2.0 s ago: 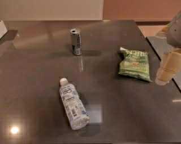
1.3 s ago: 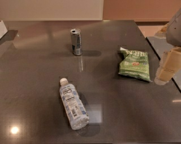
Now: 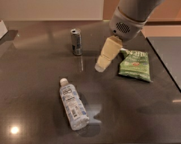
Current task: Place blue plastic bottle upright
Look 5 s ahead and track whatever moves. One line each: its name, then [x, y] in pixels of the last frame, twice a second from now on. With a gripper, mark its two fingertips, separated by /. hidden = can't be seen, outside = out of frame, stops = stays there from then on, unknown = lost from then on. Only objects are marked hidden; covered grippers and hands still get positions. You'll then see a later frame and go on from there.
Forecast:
clear plastic bottle with blue label: [74, 105] [74, 105] [74, 105] [74, 105] [74, 105] [74, 105] [74, 105] [74, 104] [76, 103] [78, 101] [79, 91]
robot gripper: [98, 71]/[119, 37] [86, 73]/[117, 45] [76, 77]/[113, 51] [66, 83]/[107, 57] [56, 89]/[101, 63] [50, 97]/[96, 70] [48, 104]/[94, 77] [50, 106]/[92, 82] [57, 104]/[89, 87] [64, 102]/[85, 91] [67, 92]/[83, 83]

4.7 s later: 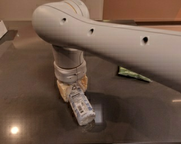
clear plastic bottle with blue label: [79, 101] [79, 86] [80, 72] [80, 60] [77, 52] [74, 52] [75, 54] [78, 55] [81, 57] [83, 59] [84, 59]
robot gripper: [67, 101]/[84, 92] [67, 87]/[83, 78] [68, 72]/[82, 64] [68, 60]/[81, 52] [66, 53]/[77, 45] [64, 54]/[74, 45] [67, 57]/[75, 46] [71, 60]/[79, 47] [76, 63]/[82, 49] [78, 66]/[84, 51] [79, 67]/[85, 52]

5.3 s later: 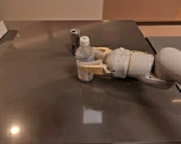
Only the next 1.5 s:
robot gripper: [81, 66]/[87, 52] [82, 66]/[88, 52] [82, 74]/[93, 48] [81, 82]/[98, 44]

